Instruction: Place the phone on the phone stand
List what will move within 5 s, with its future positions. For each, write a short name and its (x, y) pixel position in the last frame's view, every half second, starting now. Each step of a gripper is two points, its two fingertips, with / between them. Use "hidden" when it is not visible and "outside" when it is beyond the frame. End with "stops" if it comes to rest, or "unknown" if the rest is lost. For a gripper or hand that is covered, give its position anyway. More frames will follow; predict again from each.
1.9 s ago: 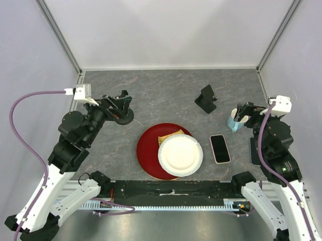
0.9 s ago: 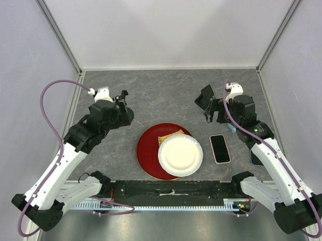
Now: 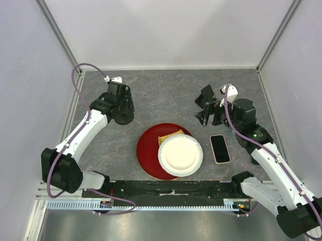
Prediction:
black round-base phone stand: (124, 108) (124, 108) (126, 106) (135, 108) stops
robot's left gripper: (117, 110)/(131, 107) (122, 101)/(127, 101) (127, 101)/(130, 101) (135, 103)/(139, 104) (131, 105)/(139, 106) (121, 104)/(132, 104) (126, 104)/(140, 104) (117, 105)/(130, 105) (118, 99)/(134, 99) (122, 97)/(137, 98) (123, 97)/(138, 98)
robot's right gripper: (196, 114)/(211, 110) (196, 115)/(211, 112) (191, 117)/(205, 114) (187, 124)/(202, 122) (203, 131)/(221, 135) (210, 131)/(226, 138) (211, 132)/(227, 139) (212, 131)/(229, 139) (219, 136)/(234, 145) (216, 137)/(231, 146) (217, 139)/(230, 149)

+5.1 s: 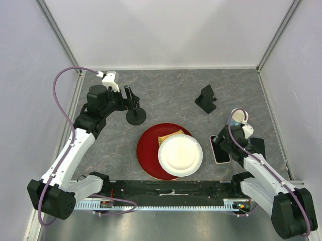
robot's right gripper: (216, 139)/(229, 148) (210, 138)/(223, 147) (210, 140)/(224, 149) (207, 143)/(207, 143) (203, 146)/(203, 146) (210, 139)/(210, 139) (214, 129)/(227, 138) (221, 144)/(235, 155) (218, 149)/(232, 160) (217, 149)/(230, 161) (216, 150)/(229, 161)

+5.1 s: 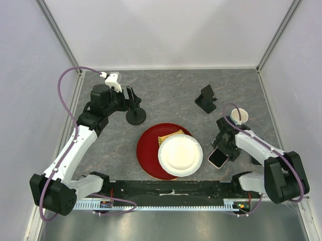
phone in pink case: (221, 154) (219, 153) (217, 144) (213, 130) (180, 121) (171, 116) (171, 118) (172, 125) (172, 125) (169, 125) (169, 128)
robot's left gripper: (126, 99)/(140, 100) (126, 99)/(140, 100) (127, 100)/(141, 100) (149, 104)/(158, 109) (164, 117)/(172, 126) (169, 124)/(171, 126) (169, 126)/(169, 126) (169, 132)/(169, 133) (170, 133)/(170, 133) (169, 133)/(169, 134) (165, 127)/(167, 139)
robot's right gripper: (216, 149)/(228, 159) (215, 148)/(227, 158) (215, 144)/(227, 154) (211, 127)/(222, 135) (171, 117)/(184, 121) (165, 113)/(178, 117) (169, 118)/(186, 118) (168, 145)/(177, 135) (166, 145)/(170, 137) (164, 138)/(164, 138) (169, 143)/(169, 142)

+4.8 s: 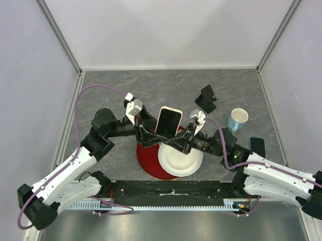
phone in pink case: (168, 125) (171, 135) (171, 141) (167, 144) (165, 144) (135, 120) (116, 114) (112, 113) (112, 114) (117, 114) (125, 110)
robot's left gripper: (167, 127)/(167, 138) (168, 130)/(168, 139) (169, 135)/(168, 144) (169, 138)/(169, 143) (169, 139)/(169, 140) (140, 113)/(140, 113) (112, 107)/(112, 107) (109, 107)/(110, 107) (110, 108)/(111, 108) (116, 107)/(117, 107) (121, 107)/(122, 107)
robot's right gripper: (165, 140)/(165, 139) (173, 150)/(173, 149) (173, 155)/(174, 154) (171, 157)/(171, 156) (168, 156)/(169, 155) (173, 139)/(185, 131) (151, 128)/(162, 123) (133, 112)/(143, 108) (139, 104)/(144, 102) (141, 101)/(147, 99) (144, 98)/(147, 95)

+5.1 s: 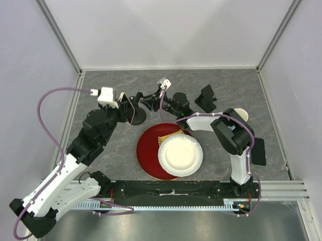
phone in pink case: (127, 108) (126, 91) (128, 92) (129, 94) (129, 94) (130, 94) (132, 94) (138, 94) (142, 97) (146, 97) (151, 99)
black round-base phone stand: (136, 108) (136, 108) (136, 108) (136, 108) (136, 108) (136, 108) (135, 108) (133, 109) (135, 112) (136, 114) (136, 115)
robot's left gripper: (125, 101)/(126, 101) (124, 83)/(125, 83) (121, 87)/(121, 86) (126, 87)/(127, 87) (126, 87)/(127, 87) (127, 87)/(128, 87) (129, 87)/(129, 87) (137, 87)/(138, 87) (142, 91)/(142, 91) (148, 90)/(149, 91) (154, 100)/(154, 100)
robot's right gripper: (141, 100)/(144, 97) (142, 98)/(147, 92) (142, 96)/(144, 93) (142, 100)/(144, 97) (140, 97)/(143, 93) (139, 94)/(141, 91) (140, 93)/(140, 93) (138, 94)/(138, 94) (139, 96)/(139, 96) (142, 95)/(142, 95) (139, 98)/(139, 98)

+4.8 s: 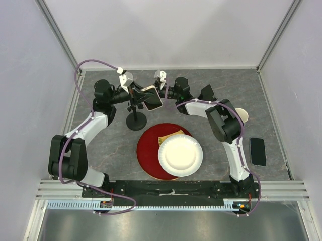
phone in pink case: (151, 98) (151, 99) (150, 100) (148, 103) (148, 103) (147, 102) (142, 103) (137, 103) (136, 104) (135, 106) (136, 108)
black round-base phone stand: (136, 115) (136, 116) (136, 116) (135, 116) (135, 116) (136, 117) (135, 116) (133, 113) (131, 113) (128, 114) (126, 115)
robot's left gripper: (154, 93)/(154, 94) (154, 93)/(155, 94) (153, 95)/(153, 96) (150, 99)/(151, 100) (151, 99)/(151, 99) (148, 96)/(149, 97) (148, 100)/(149, 100) (134, 96)/(135, 96) (131, 94)/(132, 94) (120, 93)/(121, 93) (138, 101)/(139, 101)
robot's right gripper: (141, 97)/(141, 97) (139, 99)/(139, 99) (139, 98)/(139, 98) (139, 98)/(139, 98) (139, 98)/(139, 98) (139, 99)/(139, 99) (139, 98)/(139, 98) (139, 97)/(139, 97) (139, 98)/(139, 98) (139, 96)/(143, 91) (153, 96)/(158, 85)

